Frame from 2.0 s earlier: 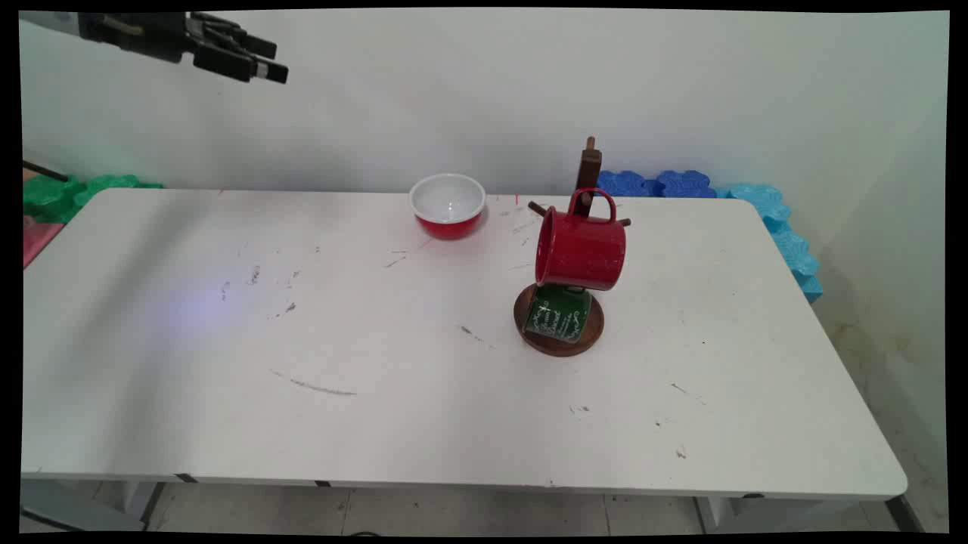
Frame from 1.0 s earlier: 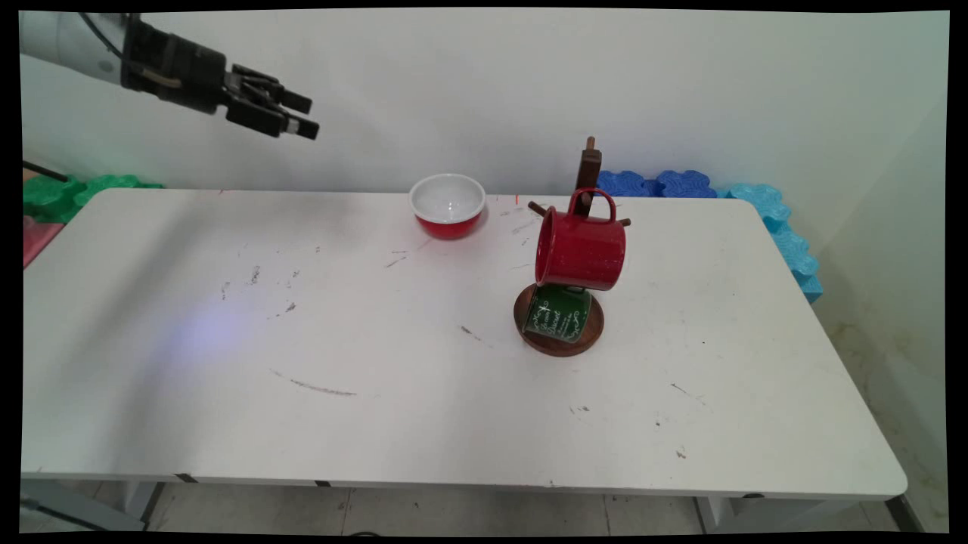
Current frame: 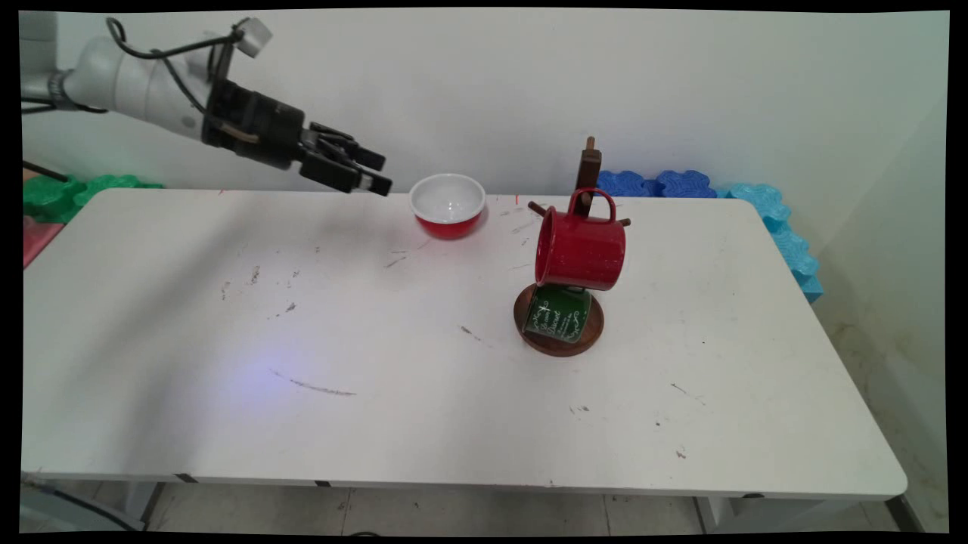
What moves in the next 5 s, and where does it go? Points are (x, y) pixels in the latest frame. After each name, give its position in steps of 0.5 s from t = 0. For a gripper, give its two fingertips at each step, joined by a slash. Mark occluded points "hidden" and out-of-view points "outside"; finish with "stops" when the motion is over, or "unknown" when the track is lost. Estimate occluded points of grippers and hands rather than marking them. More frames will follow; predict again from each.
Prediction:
black robot gripper: (389, 187)/(383, 163) (430, 210)/(422, 186) (475, 233)/(464, 210) (516, 251)/(499, 229) (546, 265)/(526, 243) (562, 274)/(541, 251) (568, 277)/(546, 253) (569, 275)/(548, 252) (567, 269)/(549, 251) (567, 260)/(562, 254) (567, 261)/(562, 255)

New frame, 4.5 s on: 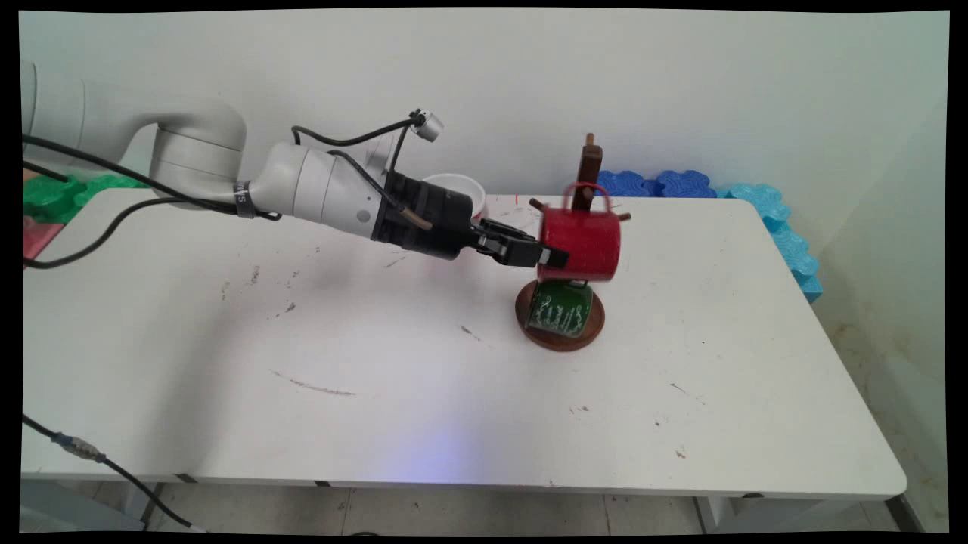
red mug: (579, 240) (579, 241) (578, 242) (581, 241) (582, 241) (582, 243) (572, 249) (532, 262) (486, 269) (461, 260) (437, 251)
black robot gripper: (567, 260)/(563, 254) (566, 261)/(562, 255) (566, 263)/(561, 257) (568, 262)/(563, 256) (567, 262)/(563, 256) (565, 264)/(562, 258) (552, 275)/(549, 269) (511, 289)/(509, 281) (461, 295)/(460, 287) (437, 285)/(437, 278) (413, 275)/(414, 269)

